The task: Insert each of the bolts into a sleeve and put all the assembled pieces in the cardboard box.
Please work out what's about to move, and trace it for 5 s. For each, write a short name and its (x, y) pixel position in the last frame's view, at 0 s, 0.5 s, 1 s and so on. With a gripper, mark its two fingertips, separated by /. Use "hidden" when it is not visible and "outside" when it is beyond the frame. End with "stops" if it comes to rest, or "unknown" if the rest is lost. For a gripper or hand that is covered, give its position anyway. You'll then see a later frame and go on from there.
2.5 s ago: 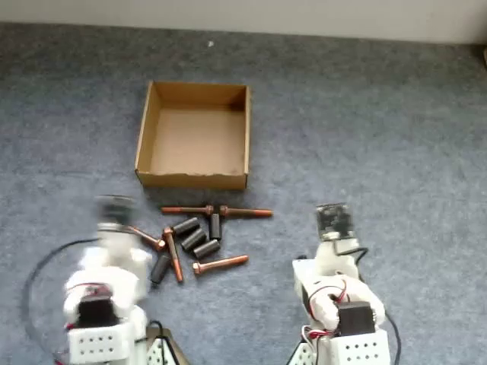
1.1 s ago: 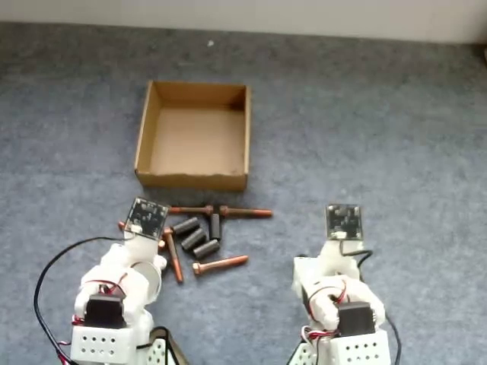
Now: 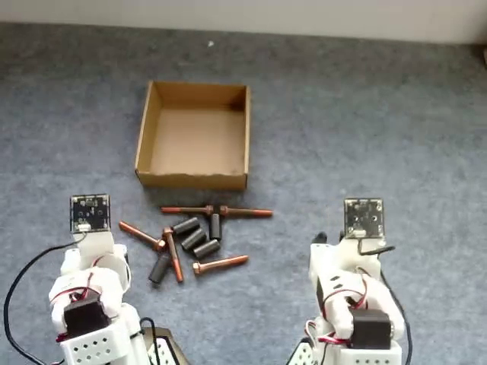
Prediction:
left gripper: (97, 252)/(107, 252) (98, 252)/(108, 252) (99, 253)/(109, 253) (100, 253)/(109, 253) (100, 253)/(109, 254) (98, 251)/(107, 251) (106, 242)/(120, 245) (130, 224)/(154, 232) (148, 220)/(178, 228) (154, 231)/(182, 235) (163, 237)/(181, 238)
right gripper: (317, 236)/(324, 234) (270, 220)/(286, 214) (223, 224)/(245, 217) (204, 232)/(225, 226) (210, 228)/(226, 224) (224, 217)/(239, 213) (243, 213)/(259, 209) (272, 219)/(287, 216) (288, 222)/(304, 221) stops

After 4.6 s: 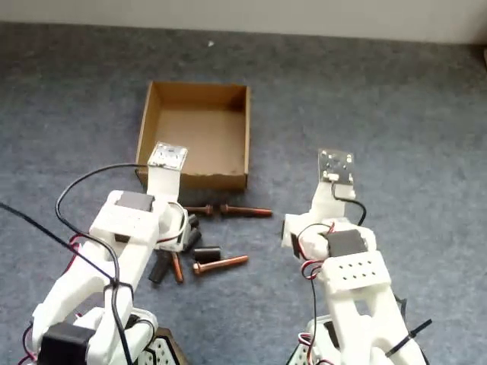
copper bolt: (174, 255) (176, 255) (173, 234) (172, 214) (171, 193) (170, 173) (192, 187) (199, 195) (210, 213) (232, 204) (228, 170)
black sleeve: hidden hidden hidden hidden hidden (196, 241) (208, 229) (211, 230) (215, 225) (231, 200) (225, 167)
left gripper: (155, 233)/(183, 236) (165, 238)/(181, 239) (165, 215)/(178, 216) (160, 194)/(175, 195) (154, 173)/(171, 174) (148, 151)/(168, 153) (174, 160)/(194, 163) (183, 170)/(202, 175) (180, 188)/(205, 195) (128, 187)/(169, 191) (79, 215)/(119, 207)
right gripper: (288, 222)/(304, 221) (288, 222)/(304, 221) (288, 222)/(304, 221) (259, 228)/(274, 222) (221, 236)/(237, 225) (184, 243)/(200, 227) (194, 231)/(211, 214) (199, 231)/(214, 213) (203, 226)/(220, 210) (219, 199)/(239, 190) (214, 166)/(234, 159)

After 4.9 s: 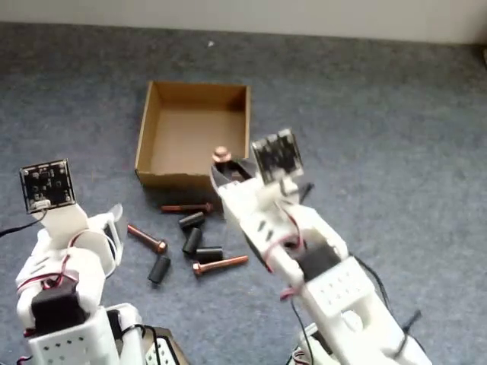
copper bolt: (228, 172) (231, 164) (235, 156) stops
black sleeve: (225, 167) hidden hidden (237, 157) stops
black sleeve: (208, 254) (208, 254) (208, 254) (208, 254) hidden hidden hidden hidden (303, 217) (309, 217) (314, 217)
left gripper: (79, 213)/(119, 205) (80, 224)/(119, 215) (82, 234)/(119, 225) (82, 239)/(119, 229) (82, 239)/(119, 229) (82, 239)/(119, 229) (82, 239)/(119, 229) (86, 225)/(124, 219) (93, 202)/(133, 202) (119, 211)/(140, 225) (146, 221)/(148, 249)
right gripper: (213, 168)/(234, 160) (216, 156)/(238, 151) (219, 144)/(242, 142) (212, 199)/(233, 191) (202, 255)/(217, 239) (201, 259)/(212, 244) (202, 244)/(213, 232) (237, 228)/(250, 219) (293, 218)/(309, 214) (298, 218)/(314, 214) (303, 217)/(320, 215)

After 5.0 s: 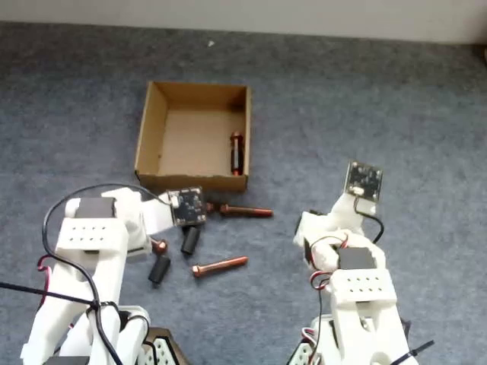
copper bolt: (144, 237) (144, 237) hidden hidden hidden hidden (161, 173) (184, 179) (189, 182) (192, 183) (197, 182)
black sleeve: (314, 217) (314, 217) (314, 217) (314, 217) (314, 217) (282, 224) (246, 220) (219, 214) (209, 209) (204, 200) (200, 184)
left gripper: (146, 221)/(148, 249) (149, 222)/(150, 248) (156, 216)/(159, 237) (164, 208)/(169, 223) (172, 200)/(180, 210) (152, 177)/(166, 182) (151, 155)/(169, 157) (172, 160)/(191, 162) (177, 165)/(195, 167) (179, 166)/(197, 169) (176, 169)/(197, 172)
right gripper: (303, 217)/(320, 215) (303, 217)/(320, 215) (303, 218)/(320, 215) (303, 218)/(320, 216) (303, 218)/(320, 216) (273, 225)/(290, 220) (235, 223)/(253, 214) (207, 219)/(226, 206) (197, 217)/(214, 200) (194, 208)/(209, 191) (194, 192)/(209, 177)

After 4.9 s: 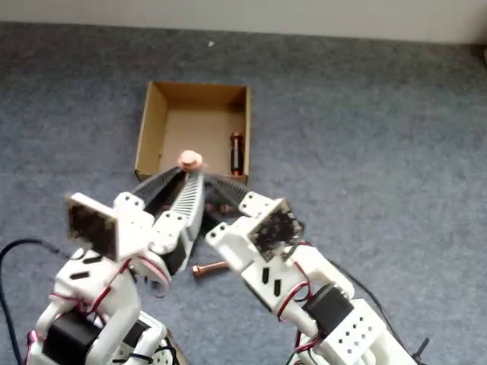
copper bolt: (194, 183) (210, 179) (226, 175) (236, 167) (221, 148) (217, 149) (208, 149) (186, 157) (174, 162) stops
black sleeve: (197, 186) (211, 179) (226, 172) (234, 162) (218, 138) hidden (207, 141) (182, 153) (171, 160) stops
left gripper: (182, 168)/(201, 172) (154, 173)/(182, 173) (126, 178)/(162, 174) (99, 190)/(141, 182) (84, 215)/(124, 206) (85, 222)/(123, 213) (75, 225)/(112, 215) stops
right gripper: (192, 193)/(206, 178) (204, 186)/(221, 173) (217, 180)/(236, 168) (223, 168)/(243, 159) (209, 143)/(227, 137) (206, 132)/(224, 128) (231, 141)/(254, 136) (205, 217)/(230, 212) (179, 237)/(203, 237) (182, 238)/(199, 241) (208, 221)/(224, 220)

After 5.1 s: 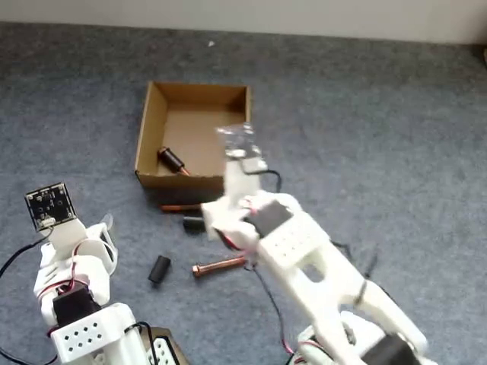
copper bolt: (187, 208) (187, 208) (187, 208) (187, 208) hidden hidden hidden hidden hidden (165, 202) (162, 193)
black sleeve: hidden hidden hidden hidden hidden hidden hidden hidden (272, 212) (255, 217) (248, 211)
black sleeve: (196, 223) (196, 223) (196, 223) (196, 223) (196, 223) (194, 240) stops
left gripper: (72, 227)/(109, 216) (111, 195)/(151, 198) (150, 191)/(175, 205) (189, 188)/(200, 211) (196, 195)/(202, 217) (198, 204)/(202, 214) (192, 195)/(198, 205) (178, 190)/(188, 197) (166, 191)/(182, 196) (160, 185)/(177, 188) (159, 176)/(177, 176)
right gripper: (214, 216)/(230, 214) (269, 212)/(285, 211) (281, 206)/(296, 205) (293, 199)/(308, 200) (293, 199)/(308, 200) (293, 199)/(308, 200) (293, 201)/(308, 202) (284, 207)/(300, 203) (262, 213)/(278, 204) (244, 217)/(262, 207) (236, 210)/(256, 201)

